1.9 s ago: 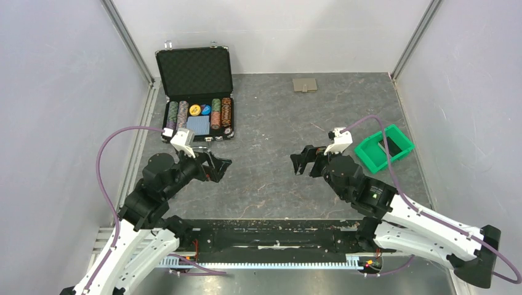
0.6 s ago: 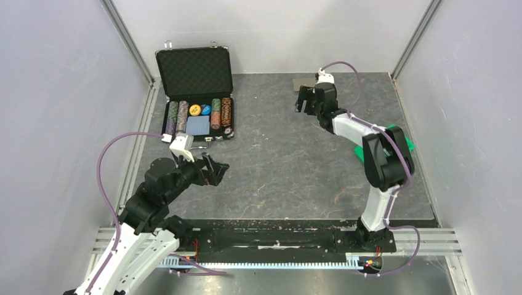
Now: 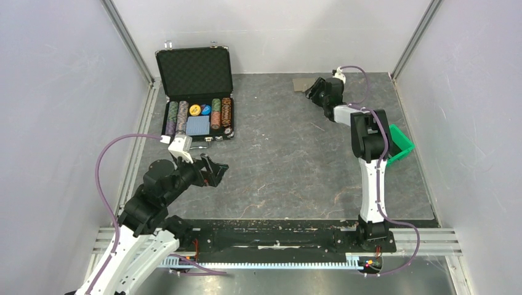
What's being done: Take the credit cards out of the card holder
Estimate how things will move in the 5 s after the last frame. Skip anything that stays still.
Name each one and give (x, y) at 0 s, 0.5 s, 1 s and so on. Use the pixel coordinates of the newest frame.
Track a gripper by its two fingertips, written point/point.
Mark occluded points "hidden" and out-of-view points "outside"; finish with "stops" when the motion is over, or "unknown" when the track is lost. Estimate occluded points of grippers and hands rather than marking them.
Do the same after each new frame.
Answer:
taupe card holder: (305, 85) (305, 85) (304, 84) (303, 83) (301, 99) (291, 136) (285, 167) (284, 172) stops
robot's right gripper: (307, 92)/(315, 97) (305, 86)/(312, 91) (306, 87)/(310, 90) (306, 88)/(306, 89) (306, 98)/(306, 98) (300, 136)/(300, 136) (295, 173)/(296, 172) (292, 170)/(299, 170) (278, 166)/(285, 166) (284, 170)/(290, 169) (287, 170)/(288, 170)

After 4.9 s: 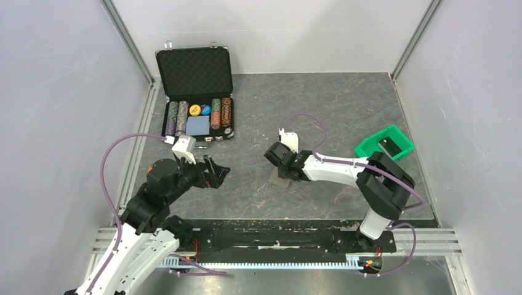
taupe card holder: (283, 174) (280, 175) (280, 178) (276, 182) (274, 186) (274, 188) (271, 189) stops
robot's left gripper: (209, 164)/(229, 168) (210, 165)/(230, 168) (218, 171)/(237, 171) (235, 179)/(253, 180) (251, 179)/(269, 179) (258, 181)/(274, 181) (260, 180)/(274, 180) (261, 184)/(267, 184) (253, 187)/(262, 187) (251, 182)/(266, 182) (256, 183)/(270, 183)
robot's right gripper: (285, 170)/(289, 170) (289, 172)/(289, 172) (286, 177)/(286, 177) (283, 176)/(283, 176) (277, 178)/(277, 178) (279, 181)/(279, 181) (276, 182)/(276, 182) (283, 179)/(283, 179) (285, 178)/(285, 178) (283, 181)/(283, 181) (280, 179)/(280, 179)

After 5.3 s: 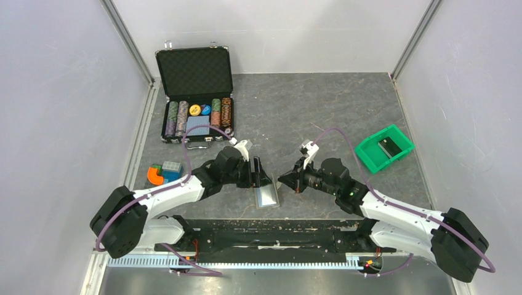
taupe card holder: (268, 192) (276, 192) (281, 191) (281, 191) (281, 192) (280, 192) (281, 191) (278, 192) stops
robot's left gripper: (257, 182)/(271, 182) (253, 185)/(267, 184) (253, 187)/(265, 186) (256, 185)/(268, 185) (255, 187)/(267, 187) (252, 187)/(264, 186) (248, 184)/(263, 183) (253, 186)/(268, 185) (255, 187)/(268, 186) (254, 190)/(264, 189) (257, 190)/(262, 189)
robot's right gripper: (279, 178)/(279, 178) (300, 181)/(300, 181) (303, 184)/(304, 184) (299, 180)/(302, 179) (287, 179)/(288, 178) (283, 194)/(285, 193) (282, 197)/(284, 197) (280, 196)/(282, 195) stops

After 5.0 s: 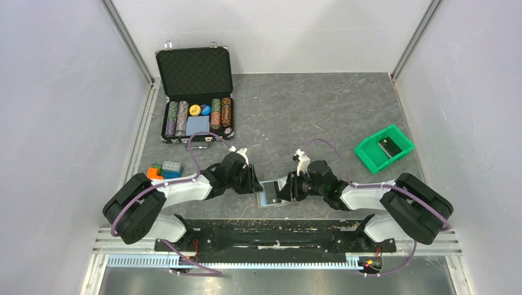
black credit card: (272, 192) (273, 192) (274, 192) (274, 192) (274, 192) (274, 192) (274, 192) (278, 188) (288, 185) stops
robot's left gripper: (257, 190)/(262, 189) (256, 190)/(263, 189) (252, 186)/(261, 185) (262, 183)/(265, 183) (259, 192)/(262, 192) (260, 192)/(263, 191) (261, 192)/(264, 191) (262, 191)/(265, 191) (260, 191)/(265, 190) (255, 186)/(268, 184) (265, 182)/(275, 181)
robot's right gripper: (277, 196)/(281, 194) (277, 196)/(281, 194) (278, 196)/(282, 194) (278, 195)/(282, 194) (278, 195)/(281, 194) (280, 192)/(282, 192) (281, 192)/(281, 192) (287, 189)/(287, 189) (296, 186)/(296, 186) stops

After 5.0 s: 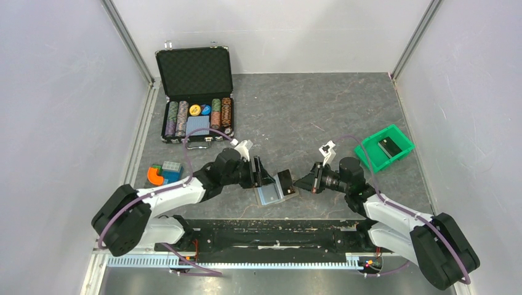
black credit card: (286, 183) (285, 183) (284, 183) (280, 192) (276, 202) (272, 207) (272, 207) (274, 204) (296, 173) (356, 137) (387, 141)
robot's left gripper: (264, 182)/(275, 181) (271, 180)/(280, 179) (280, 178)/(280, 178) (277, 186)/(277, 186) (274, 195)/(274, 195) (274, 199)/(274, 199) (274, 198)/(274, 198) (273, 197)/(274, 198) (256, 179)/(272, 185) (228, 167)/(249, 173) (220, 168)/(241, 173)
robot's right gripper: (293, 184)/(293, 184) (292, 185)/(292, 185) (292, 187)/(292, 186) (291, 177)/(294, 173) (288, 189)/(288, 184) (281, 199)/(281, 195) (280, 199)/(280, 195) (279, 196)/(279, 196) (294, 167)/(294, 167) (363, 133)/(363, 133) (395, 140)/(395, 140)

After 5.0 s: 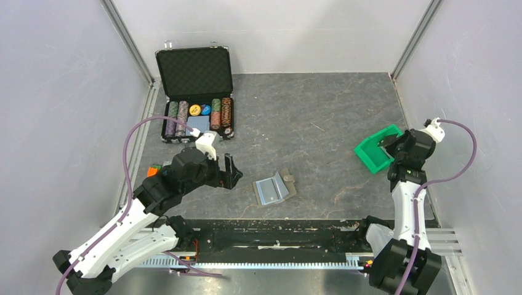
robot's right gripper: (394, 140)/(394, 140) (403, 141)/(403, 141) (398, 144)/(398, 144) (399, 141)/(399, 141) (398, 143)/(398, 143) (398, 144)/(398, 144) (399, 144)/(399, 144) (396, 143)/(396, 143) (397, 142)/(399, 145) (403, 124)/(406, 129) (365, 114)/(370, 118)

